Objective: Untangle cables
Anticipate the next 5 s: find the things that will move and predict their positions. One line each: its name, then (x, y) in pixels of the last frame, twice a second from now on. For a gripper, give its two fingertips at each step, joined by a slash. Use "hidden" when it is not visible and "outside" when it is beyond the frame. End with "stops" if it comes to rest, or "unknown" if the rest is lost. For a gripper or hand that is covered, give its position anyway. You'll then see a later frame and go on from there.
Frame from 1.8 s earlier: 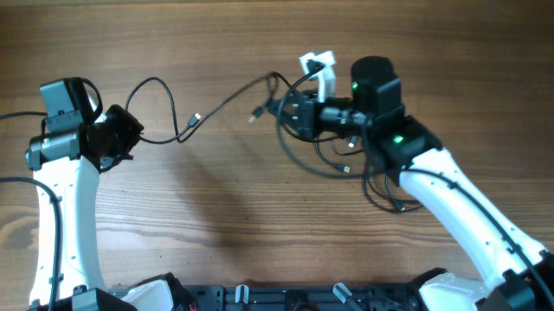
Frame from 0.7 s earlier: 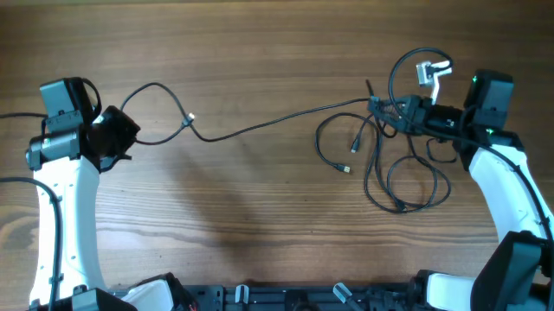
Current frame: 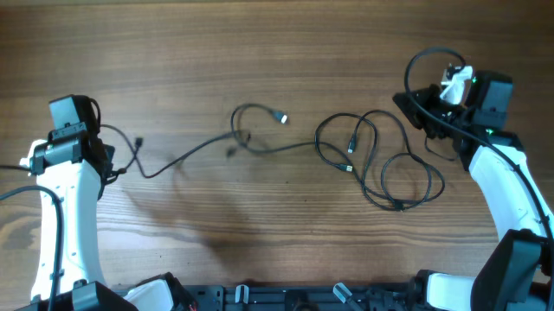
black cable: (169, 149) (170, 155) (171, 155) (172, 154) (186, 142) (207, 130) (214, 142) (205, 110) (162, 81) (123, 83) (150, 76)
black USB cable: (377, 157) (377, 157) (377, 157) (377, 157) (376, 157) (374, 156) (374, 156) (372, 157) (365, 155) (335, 157) (310, 162)
black USB cable: (322, 154) (320, 162) (320, 161) (319, 161) (331, 154) (367, 146) (384, 152) (380, 157) (374, 153) (360, 149) (348, 149)
robot's left gripper: (89, 177)/(89, 177) (97, 161)/(97, 161) (103, 156)/(104, 156) (104, 156)/(104, 156) (105, 156)/(105, 155) (102, 160)/(102, 160) (95, 167)/(95, 166) (104, 138)/(104, 138) outside outside (88, 12)/(88, 12)
robot's right gripper: (395, 97)/(395, 97) (296, 131)/(307, 127) (209, 148)/(226, 137) (212, 153)/(229, 144) (214, 125)/(214, 125) (332, 86)/(332, 87) (389, 122)/(390, 122) (396, 175)/(397, 175) (386, 173)/(387, 174) (360, 174)/(361, 174) (320, 160)/(330, 158)

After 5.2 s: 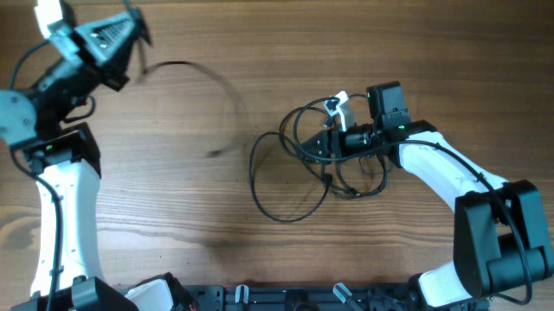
black cable: (176, 69) (180, 100) (135, 106) (142, 139) (155, 151) stops
black USB cable: (305, 164) (305, 164) (305, 164) (305, 164) (305, 164) (305, 164) (305, 164) (305, 164) (305, 164) (305, 164) (304, 145)
black USB cable: (346, 149) (346, 149) (346, 149) (346, 149) (346, 149) (346, 149) (346, 149) (346, 149) (346, 149) (346, 149) (354, 140)
robot's left gripper: (141, 19)/(141, 19) (137, 72)/(137, 72) (95, 94)/(95, 94) (94, 151)/(99, 132) (78, 125)/(78, 123) (112, 151)/(121, 134) (167, 150)/(193, 132) (219, 141)/(245, 128) (259, 146)/(288, 141) (299, 190)/(332, 197) (300, 191)/(300, 191)
robot's right gripper: (300, 149)/(314, 143) (308, 145)/(336, 149) (312, 141)/(341, 148) (312, 140)/(342, 147) (312, 140)/(342, 147) (284, 129)/(311, 133) (267, 142)/(300, 141) (272, 139)/(307, 138) (371, 128)/(408, 144) (370, 162)/(403, 177) (376, 163)/(380, 164)

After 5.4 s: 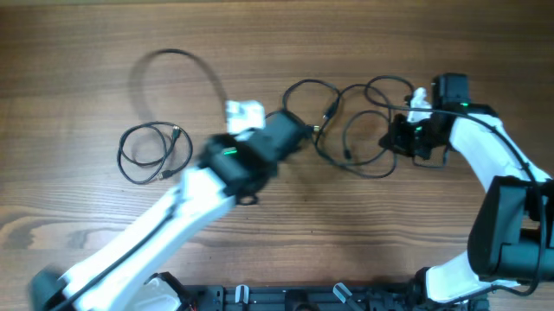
black USB cable: (303, 130) (249, 143) (252, 143) (269, 139) (281, 137) (289, 138) (283, 136) (279, 136) (277, 137) (251, 132) (158, 130)
black USB cable: (360, 134) (359, 136) (356, 138) (351, 139) (354, 131) (376, 129) (369, 133) (367, 134) (366, 135) (353, 131) (336, 146)
robot's left gripper: (242, 151)/(242, 151) (102, 164)/(102, 163) (120, 167)/(120, 167) (183, 157)/(183, 157) (219, 153)/(219, 153) (222, 153)/(231, 148) (262, 155)/(294, 140) (311, 166)/(329, 156) (316, 158)/(322, 154) (288, 148)/(288, 148) (146, 92)/(147, 92)
robot's right gripper: (384, 142)/(384, 143) (395, 127)/(422, 145) (354, 136)/(378, 144) (361, 141)/(364, 141) (357, 116)/(357, 116) (413, 120)/(413, 120) (390, 124)/(390, 124) (382, 124)/(382, 124) (382, 124)/(383, 124) (385, 126)/(386, 126) (397, 131)/(398, 131)

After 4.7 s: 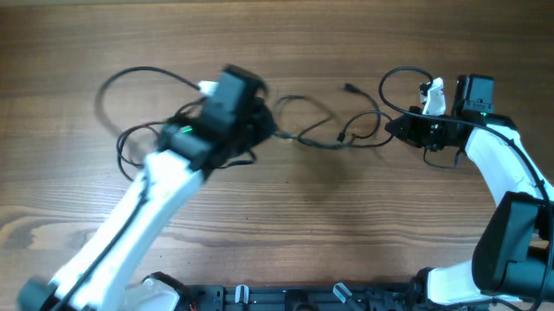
black USB cable: (238, 130) (104, 130) (94, 155) (145, 168) (134, 168) (128, 168) (128, 168) (123, 167) stops
black USB cable: (346, 129) (329, 157) (322, 150) (312, 150) (248, 158) (201, 155) (202, 151) (206, 147) stops
robot's left gripper: (262, 121)/(262, 121) (44, 112)/(44, 112) (32, 127)/(32, 127) (164, 139)/(167, 133) (125, 146)/(144, 110) (115, 163)/(139, 127) (115, 168)/(142, 133) stops
robot's right gripper: (389, 127)/(389, 128) (405, 133)/(406, 133) (419, 139)/(419, 140) (378, 132)/(379, 132) (284, 117)/(285, 117) (210, 121)/(211, 121) (215, 123)/(239, 107) (280, 114)/(309, 117) (280, 113)/(310, 116) (280, 113)/(310, 116) (284, 92)/(314, 89)

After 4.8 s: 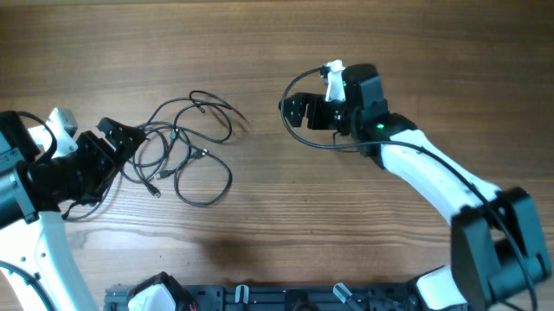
robot's left gripper: (116, 168)/(143, 133) (116, 168)/(142, 133) (116, 169)/(143, 134) (116, 169)/(143, 134) (116, 169)/(143, 134) (116, 169)/(143, 134) (116, 169)/(143, 134) (116, 169)/(143, 134) (116, 169)/(143, 134) (148, 172)/(185, 152) (146, 246)/(197, 260)
robot's right gripper: (281, 105)/(311, 106) (307, 79)/(343, 74) (400, 110)/(442, 113) (424, 153)/(486, 138) (423, 162)/(485, 150) (384, 161)/(433, 151) (378, 166)/(425, 156) stops

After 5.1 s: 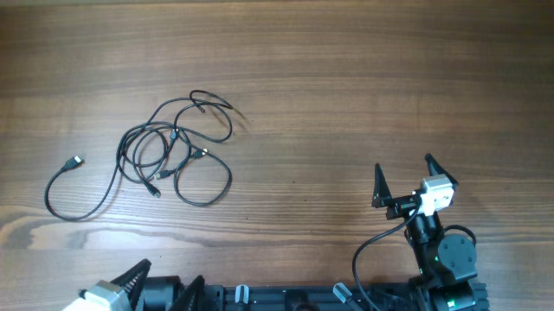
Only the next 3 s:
robot's left gripper: (149, 257)/(199, 273) (133, 163)/(192, 194) (155, 150)/(202, 165) (151, 166)/(192, 163) stops

